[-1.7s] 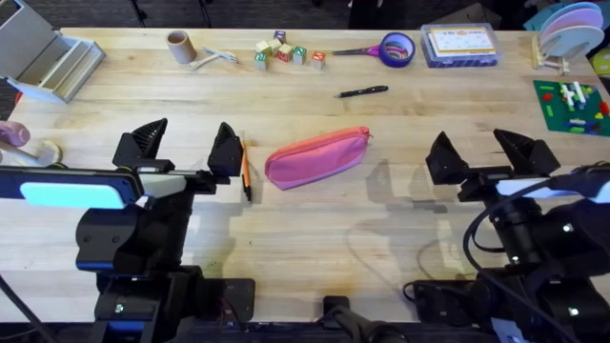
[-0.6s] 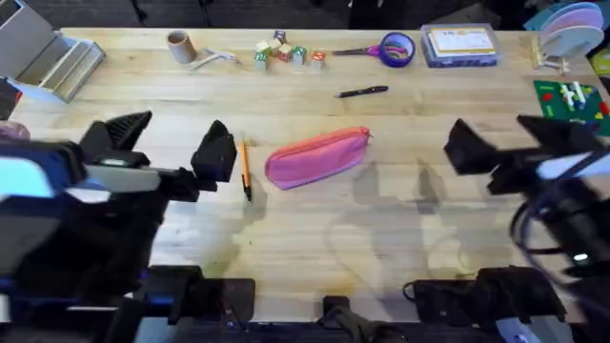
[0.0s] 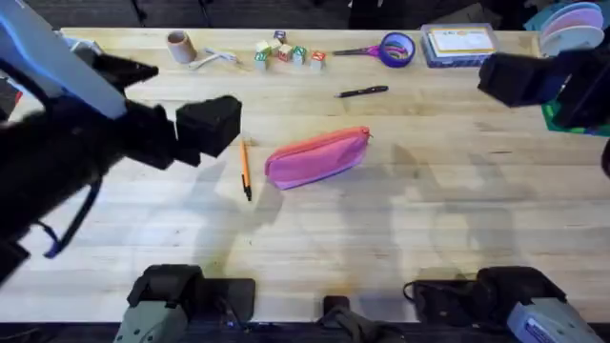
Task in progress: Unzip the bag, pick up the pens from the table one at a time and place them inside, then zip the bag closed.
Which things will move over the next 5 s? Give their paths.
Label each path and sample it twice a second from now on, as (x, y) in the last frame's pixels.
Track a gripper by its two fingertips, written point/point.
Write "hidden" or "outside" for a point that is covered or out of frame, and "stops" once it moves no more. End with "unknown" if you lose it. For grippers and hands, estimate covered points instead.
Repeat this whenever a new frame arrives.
robot's left gripper: (158, 67)/(227, 91) (209, 110)/(254, 154) (224, 113)/(255, 173) (221, 115)/(251, 173) (247, 126)/(265, 175) (273, 133)/(281, 173) (281, 141)/(287, 176) (284, 155)/(284, 155) stops
robot's right gripper: (490, 58)/(557, 54) (491, 53)/(559, 48) (491, 53)/(559, 48) (486, 63)/(552, 59) (490, 55)/(559, 47) (489, 58)/(560, 45) (488, 58)/(561, 44) (488, 61)/(559, 47) (433, 100)/(479, 81) (397, 116)/(425, 95) (409, 125)/(431, 75)

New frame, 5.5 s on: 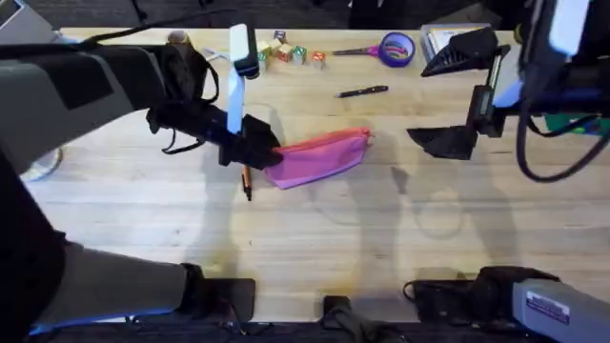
robot's right gripper: (407, 129)/(420, 76) (394, 138)/(400, 96) (393, 140)/(398, 99) (387, 145)/(391, 103) (371, 151)/(371, 114) (364, 141)/(364, 128) (364, 133)/(364, 133) (370, 118)/(370, 118) (345, 128)/(345, 128) (303, 137)/(303, 137) (277, 143)/(277, 143)

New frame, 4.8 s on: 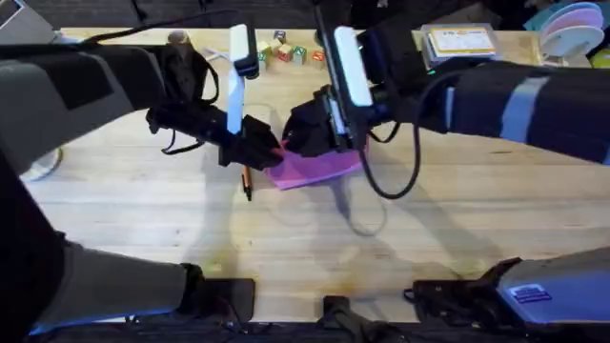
robot's left gripper: (284, 156)/(285, 156) (284, 155)/(284, 156) (284, 155)/(284, 156) (282, 138)/(287, 173) (275, 131)/(281, 172) (264, 134)/(271, 185) stops
robot's right gripper: (281, 142)/(281, 142) (279, 162)/(270, 120) (309, 144)/(304, 89) (325, 146)/(323, 90) (336, 145)/(335, 91) (340, 141)/(336, 81) (337, 125)/(337, 122) (331, 137)/(331, 137) (317, 142)/(317, 142) (316, 150)/(316, 149) (319, 170)/(314, 130)

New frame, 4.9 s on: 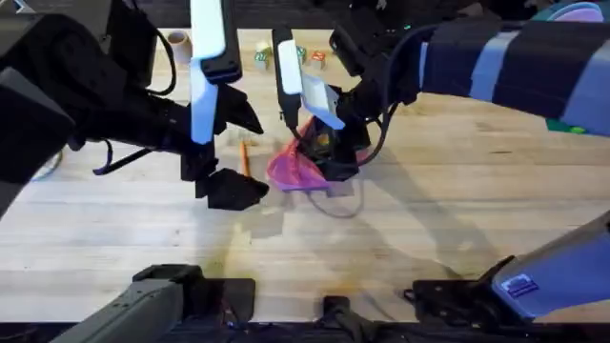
robot's right gripper: (319, 170)/(314, 130) (317, 168)/(316, 129) (320, 127)/(333, 73) (358, 60)/(400, 30) (357, 37)/(400, 35) (363, 28)/(400, 52) (371, 25)/(400, 60) (362, 62)/(389, 90) (358, 75)/(385, 99) (364, 87)/(388, 104) (375, 95)/(384, 101)

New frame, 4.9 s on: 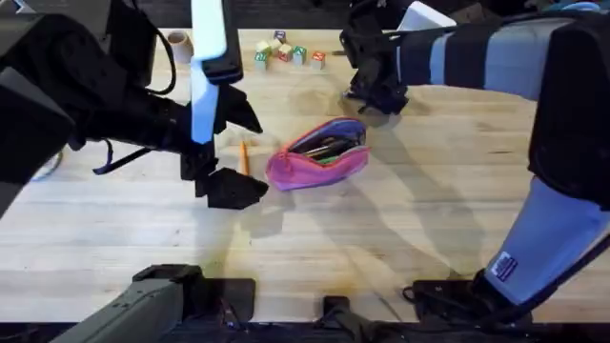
black pen: (365, 91) (374, 80) (383, 69) (393, 58) (386, 80) (380, 102) (363, 123) (339, 145) hidden hidden hidden
robot's right gripper: (372, 93)/(387, 103) (378, 96)/(378, 96) (384, 87)/(384, 87) (398, 50)/(398, 50) (400, 29)/(400, 29) (370, 96)/(370, 96) (360, 113)/(360, 113) (345, 135)/(345, 135) (331, 140)/(331, 139) (315, 153)/(315, 153) (317, 166)/(308, 143)

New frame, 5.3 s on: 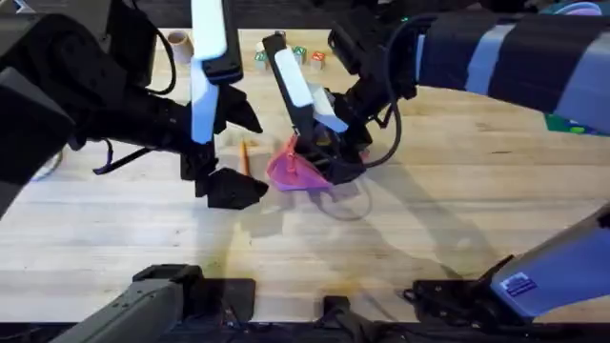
robot's left gripper: (263, 131)/(271, 182) (261, 131)/(269, 182) (253, 133)/(268, 179) (192, 120)/(240, 134) (173, 129)/(226, 121) (182, 129)/(235, 116) (203, 143)/(250, 131) (215, 143)/(259, 132) (228, 151)/(268, 140) (229, 160)/(264, 148) (233, 158)/(248, 153)
robot's right gripper: (320, 175)/(305, 135) (328, 164)/(318, 113) (336, 154)/(336, 90) (342, 155)/(343, 89) (347, 165)/(348, 99) (358, 177)/(360, 109) (361, 180)/(362, 113) (362, 180)/(363, 113) (368, 182)/(370, 116) stops

